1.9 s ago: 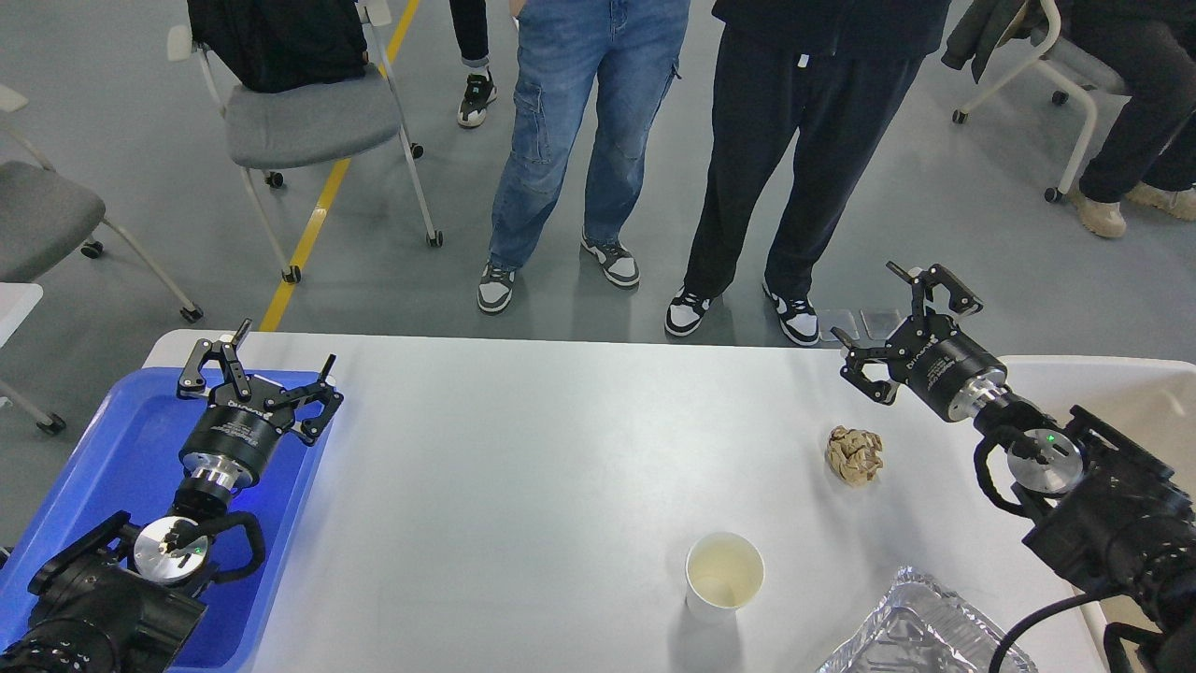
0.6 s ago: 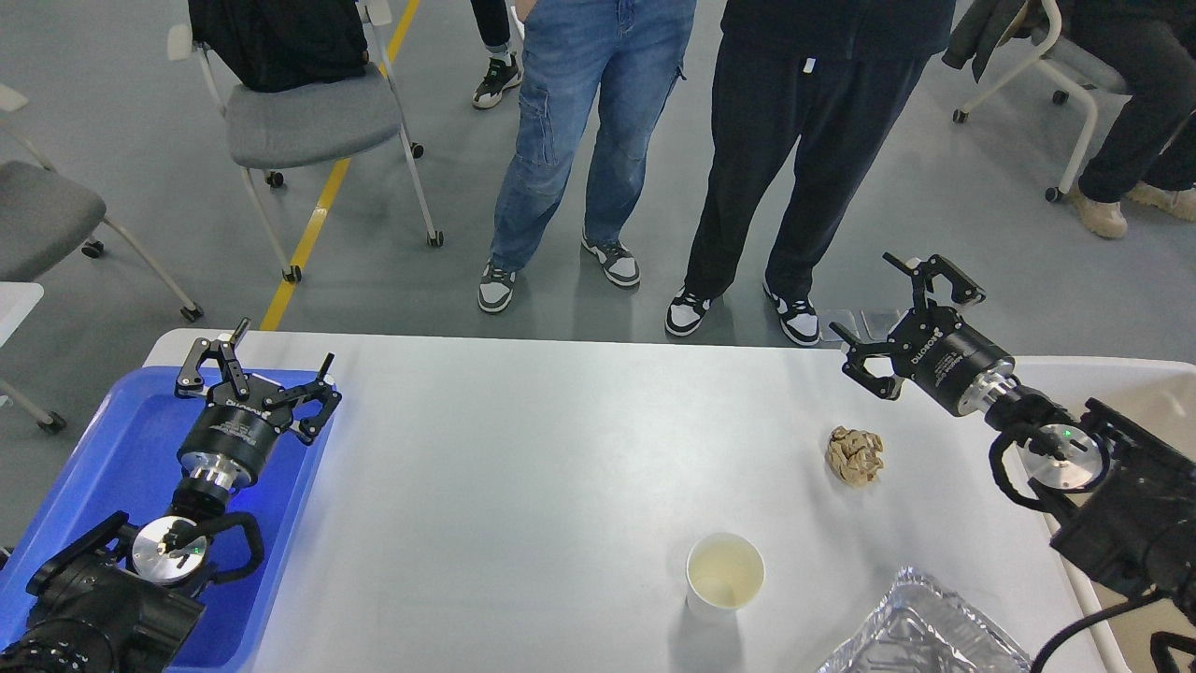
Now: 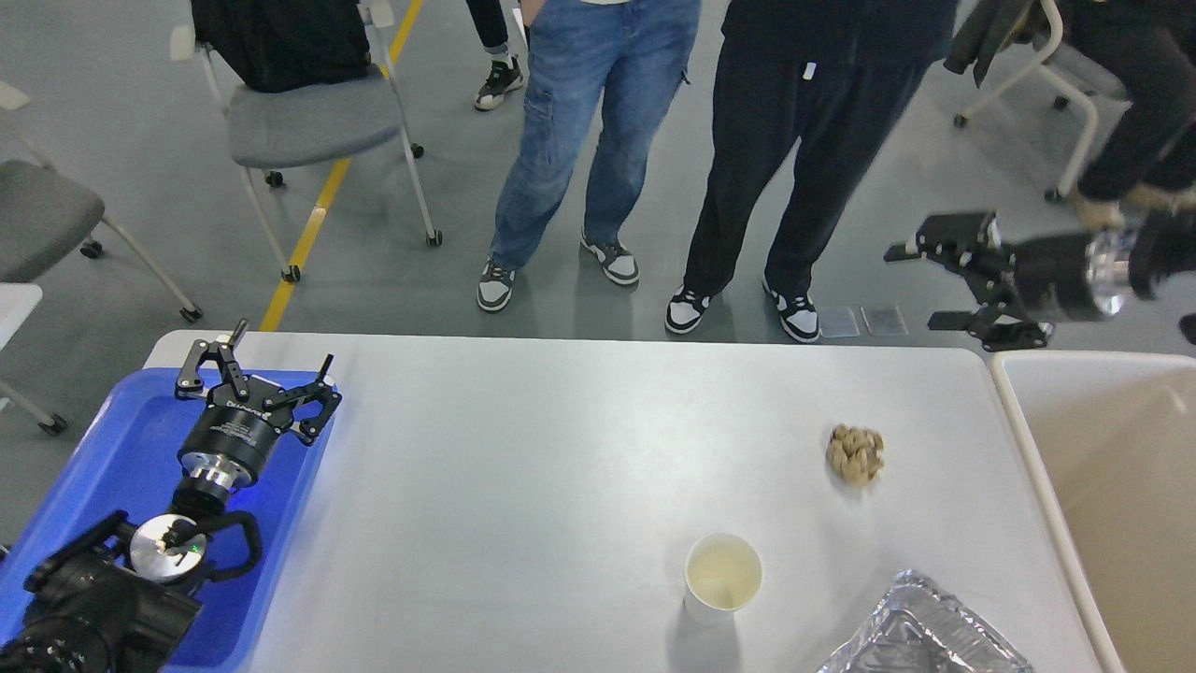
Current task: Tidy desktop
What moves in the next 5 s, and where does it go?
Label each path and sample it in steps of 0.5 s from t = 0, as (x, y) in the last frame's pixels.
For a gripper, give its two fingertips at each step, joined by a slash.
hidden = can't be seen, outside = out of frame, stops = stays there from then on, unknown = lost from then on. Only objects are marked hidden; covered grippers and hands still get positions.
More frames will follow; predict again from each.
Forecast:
robot's right gripper: (882, 230)/(904, 300) (931, 288)/(1009, 311) (944, 329)/(1039, 316) (925, 357)/(1024, 343) (910, 348)/(1011, 360) (916, 347)/(1017, 365) (926, 404)/(1026, 416) (836, 460)/(927, 461) (706, 495)/(790, 488) (678, 524)/(755, 519) (690, 544)/(762, 540)

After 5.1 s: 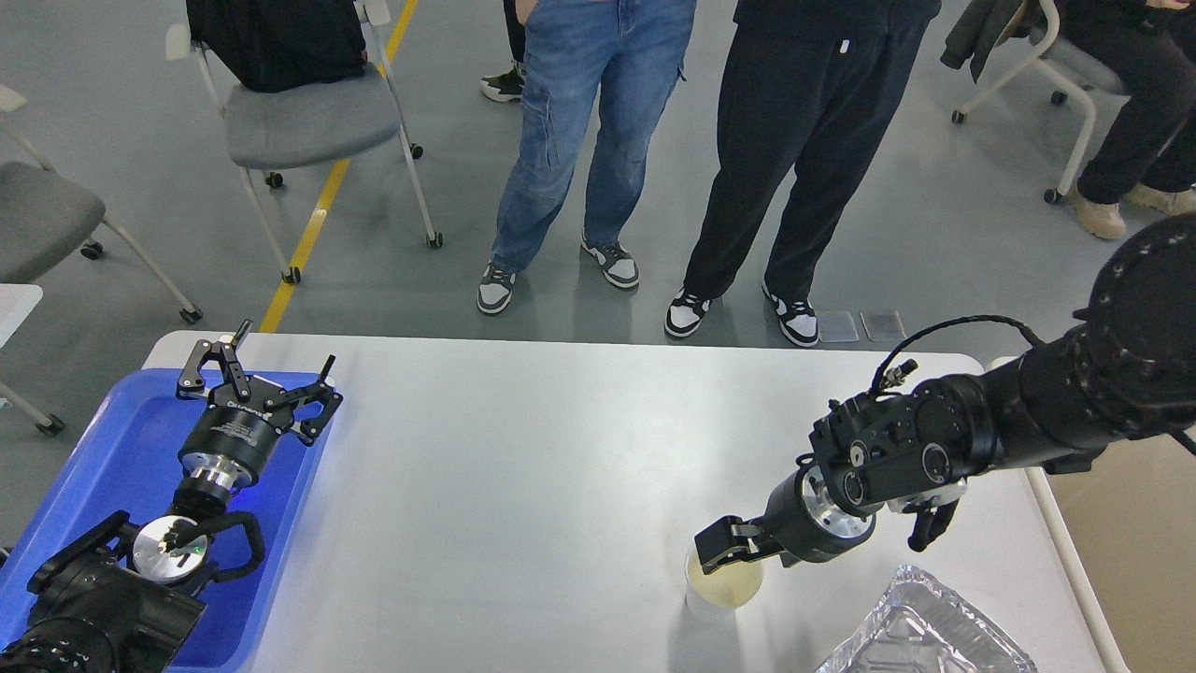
white paper cup: (723, 578) (736, 568) (754, 555) (797, 507) (880, 416) (978, 287) (1089, 147) (1189, 114) hidden (1189, 464) (1177, 490)
robot's right gripper: (695, 550)/(763, 545) (733, 563)/(733, 563) (751, 550)/(751, 550) (786, 505)/(786, 505) (862, 411)/(862, 411) (961, 299)/(961, 299) (1112, 145)/(1112, 145) outside outside outside outside/(1188, 547)

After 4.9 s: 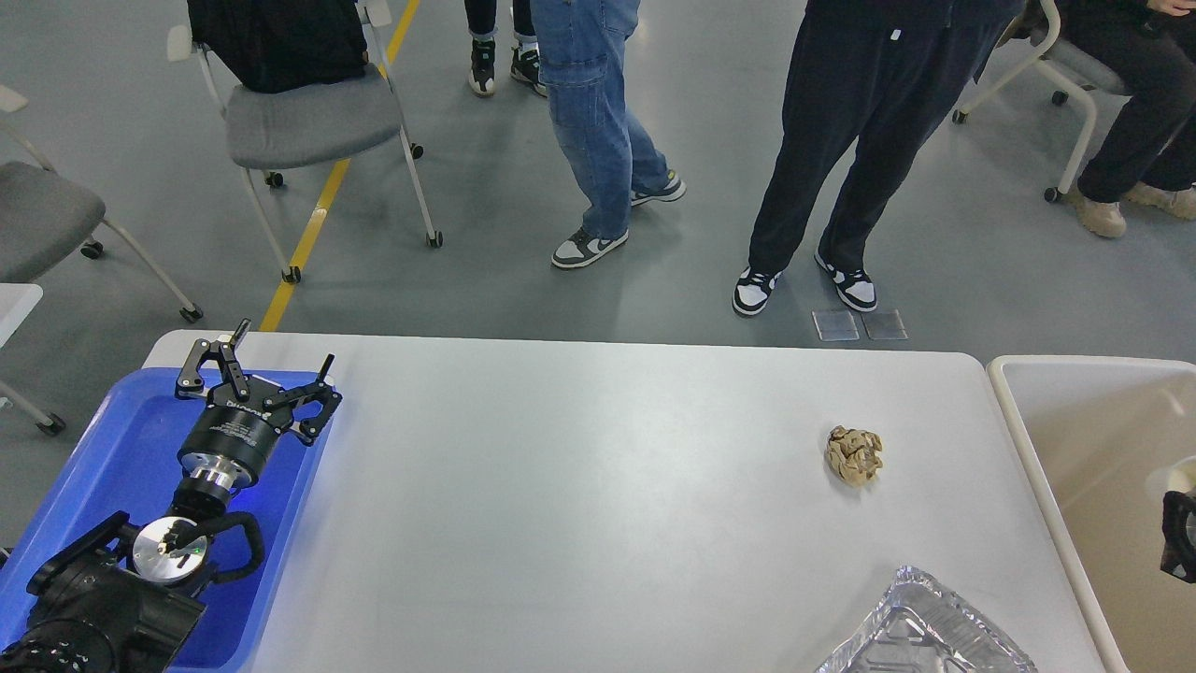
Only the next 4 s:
robot's right gripper: outside outside/(1188, 546) outside outside (1012, 165)/(1100, 185) (896, 233)/(986, 206) (838, 336)/(925, 294) (934, 372)/(1038, 351) (971, 370)/(1082, 360)

